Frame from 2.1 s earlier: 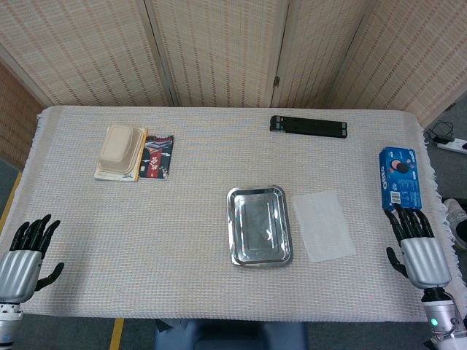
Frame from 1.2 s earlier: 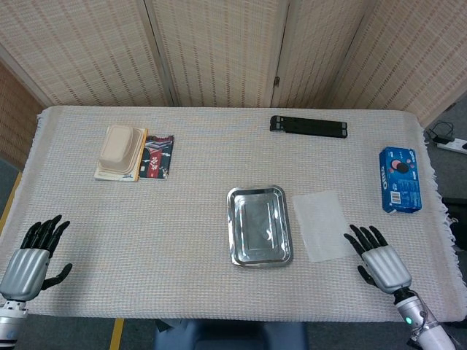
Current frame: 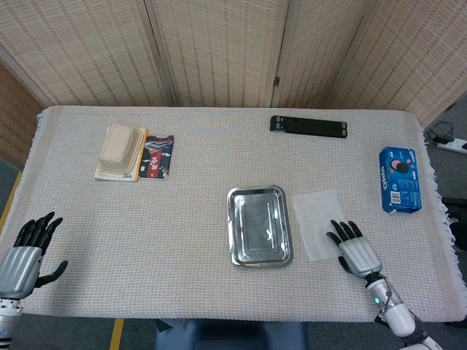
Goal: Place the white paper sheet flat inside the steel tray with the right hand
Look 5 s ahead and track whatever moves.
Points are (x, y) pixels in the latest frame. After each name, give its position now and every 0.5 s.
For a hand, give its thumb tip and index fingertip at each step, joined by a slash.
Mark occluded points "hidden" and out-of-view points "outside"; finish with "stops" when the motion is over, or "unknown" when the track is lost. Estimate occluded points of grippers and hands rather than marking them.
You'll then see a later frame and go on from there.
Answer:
white paper sheet: (323, 225) (323, 226) (325, 227) (322, 224) (304, 220) (281, 219) (273, 228) (280, 242) (273, 231) (266, 226) (264, 223)
left robot hand: (66, 262)/(62, 218) (65, 260)/(60, 217) (65, 261)/(61, 217) (65, 261)/(61, 217) (64, 260)/(58, 216) (61, 258)/(55, 215) stops
right robot hand: (340, 258)/(327, 233) (341, 258)/(329, 235) (341, 257)/(338, 248) (340, 253)/(338, 246) (322, 238)/(321, 232) (297, 226)/(295, 220) (295, 245)/(292, 240) (305, 269)/(302, 263) (294, 260)/(292, 253) (285, 255)/(284, 248) (280, 254)/(265, 224)

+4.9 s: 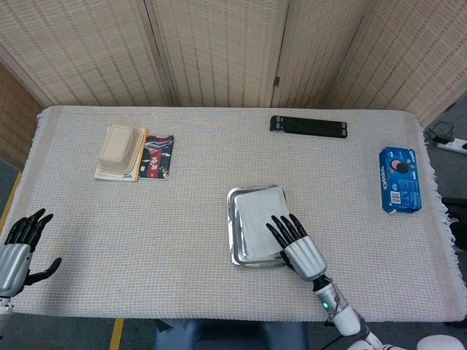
right robot hand: (281, 253)/(266, 224) (274, 257)/(258, 226) (268, 260)/(250, 227) (269, 262)/(251, 227) (273, 258)/(256, 221) (285, 247)/(269, 208) (304, 239)/(288, 205) (293, 226)/(276, 206) (292, 222)/(277, 203) (290, 223)/(276, 203) (288, 224)/(273, 204)

